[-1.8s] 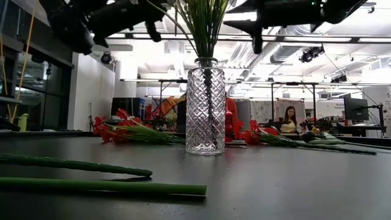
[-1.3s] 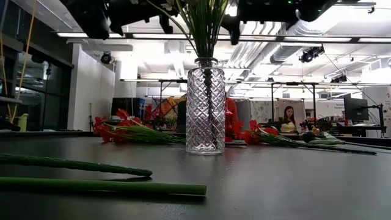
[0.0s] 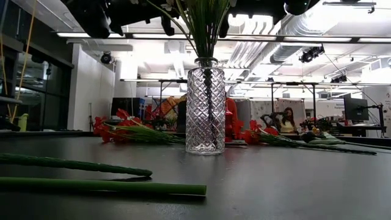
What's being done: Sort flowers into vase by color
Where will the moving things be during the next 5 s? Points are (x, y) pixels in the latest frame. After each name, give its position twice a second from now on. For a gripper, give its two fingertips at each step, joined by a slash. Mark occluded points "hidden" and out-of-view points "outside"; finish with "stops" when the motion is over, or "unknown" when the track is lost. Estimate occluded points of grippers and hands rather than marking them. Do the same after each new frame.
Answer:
clear patterned glass vase: (205, 108) (205, 108) (205, 108) (205, 108) (205, 108) (205, 108) (205, 108) (205, 108) (205, 108) (210, 108) (219, 109)
white flower bunch with grassy leaves: (205, 40) (205, 40) (205, 40) (205, 40) (205, 40) (205, 40) (205, 40) (205, 40) (204, 40) (205, 42) (212, 42)
white flower bunch with grassy leaves: hidden hidden hidden hidden (252, 4) (271, 14) (273, 21) (238, 2) (221, 7) (220, 22) (227, 32)
left gripper: (199, 0)/(199, 4) (199, 0)/(199, 5) (191, 0)/(192, 7) (175, 1)/(176, 15) (159, 19)/(158, 37) (163, 51)/(159, 67) (178, 79)/(170, 93) (187, 80)/(178, 93) (192, 76)/(183, 88) (194, 72)/(186, 84) (195, 72)/(187, 83)
right gripper: (195, 0)/(195, 5) (196, 0)/(196, 4) (203, 0)/(203, 3) (219, 2)/(219, 5) (257, 7)/(258, 11) (281, 21)/(282, 25) (280, 28)/(281, 32) (247, 0)/(248, 2) (227, 2)/(228, 4) (224, 16)/(225, 20) (222, 37)/(223, 42)

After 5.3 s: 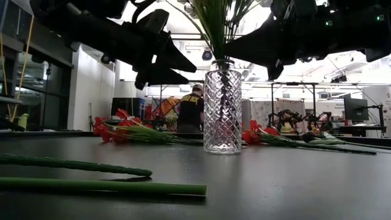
white flower bunch with grassy leaves: (232, 37) (232, 37) (231, 37) (229, 37) (227, 37) (225, 37) (224, 35) (229, 34) (226, 34) stops
left gripper: (197, 70)/(189, 82) (197, 70)/(189, 82) (197, 70)/(189, 82) (197, 70)/(189, 82) (197, 70)/(189, 82) (197, 68)/(189, 81) (213, 70)/(205, 85) (228, 68)/(218, 84) (233, 68)/(218, 84) (233, 68)/(218, 84) (235, 71)/(218, 84)
right gripper: (223, 48)/(224, 52) (230, 44)/(231, 57) (231, 26)/(233, 44) (231, 21)/(233, 36) (231, 18)/(232, 28) (231, 15)/(232, 22) (233, 18)/(232, 34) (234, 16)/(234, 37) (220, 20)/(221, 31) (215, 24)/(216, 31) (214, 31)/(214, 37)

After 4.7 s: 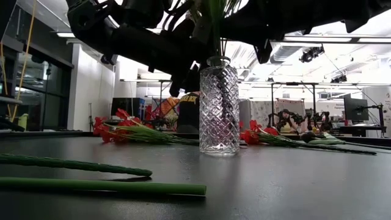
clear patterned glass vase: (219, 108) (215, 108) (215, 106) (240, 109) stops
white flower bunch with grassy leaves: (217, 38) (217, 38) (220, 38) (232, 42) stops
white flower bunch with grassy leaves: (224, 34) (222, 36) (226, 38) (241, 40) (245, 42) (250, 42) stops
left gripper: (233, 68)/(218, 84) (236, 72)/(219, 84) (235, 71)/(220, 82) (231, 63)/(222, 75) (214, 65)/(205, 74) (188, 68)/(180, 77) (143, 57)/(136, 65) (79, 40)/(74, 42) (28, 50)/(24, 48) outside outside
right gripper: (216, 25)/(216, 32) (212, 34)/(213, 40) (213, 37)/(214, 44) (236, 15)/(236, 41) (246, 29)/(244, 50) (272, 36)/(269, 52) (292, 50)/(289, 63) (292, 55)/(291, 68) (299, 56)/(301, 75) (308, 55)/(311, 77) (305, 57)/(309, 78)

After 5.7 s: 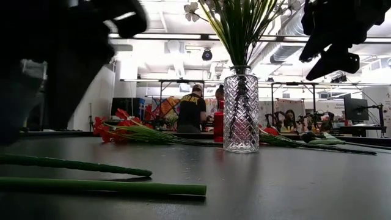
red flower bunch with dark green stem: (64, 164) (64, 164) (64, 164) (64, 164) (64, 164) (66, 165) (75, 165) (78, 164) (79, 165) (79, 166) (67, 165)
flower with thick smooth green stem: (103, 186) (103, 186) (103, 186) (103, 186) (103, 186) (103, 186) (106, 185) (106, 185) (110, 187) (110, 188) (107, 194)
left gripper: (60, 130)/(7, 144) (102, 128)/(56, 147) (127, 127)/(86, 149) (1, 104)/(0, 122) (1, 123)/(0, 139) (0, 132)/(0, 150) (0, 131)/(0, 150) (42, 146)/(35, 155) (35, 160)/(26, 165) (15, 161)/(6, 166) (0, 162)/(0, 168)
right gripper: (299, 59)/(307, 79) (302, 70)/(309, 89) (303, 74)/(310, 94) (302, 72)/(308, 92) (304, 69)/(310, 90) stops

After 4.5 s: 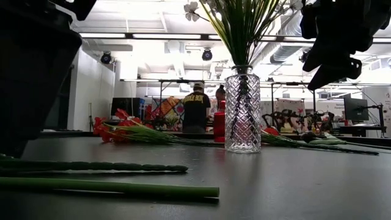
red flower bunch with dark green stem: (79, 166) (67, 165) (68, 151) (64, 133) (52, 110) (52, 110) (53, 109) (52, 109) (55, 96) (94, 21) hidden
flower with thick smooth green stem: (110, 188) (107, 194) (109, 200) (110, 205) (110, 205) (110, 205) (110, 205) (111, 205) (115, 206) (115, 202) (115, 202)
left gripper: (15, 161)/(6, 166) (0, 162)/(0, 168) (58, 81)/(39, 83) (105, 17)/(70, 15) outside (133, 62)/(113, 69) (128, 101)/(124, 100) (131, 145)/(127, 148) (112, 133)/(103, 131) (99, 15)/(92, 15) outside

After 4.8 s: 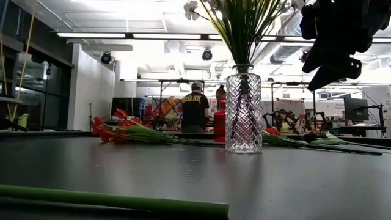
white flower bunch with grassy leaves: (253, 41) (253, 41) (253, 41) (253, 41) (253, 41) (253, 41) (253, 41) (253, 41) (253, 41) (250, 41) (243, 40)
right gripper: (302, 70)/(308, 89) (302, 71)/(308, 89) (302, 70)/(308, 89) (293, 58)/(300, 81) (287, 56)/(297, 79) (287, 55)/(296, 78) (287, 54)/(295, 78) (287, 53)/(295, 77) (294, 71)/(300, 88) (296, 93)/(300, 100) (289, 99)/(297, 105)

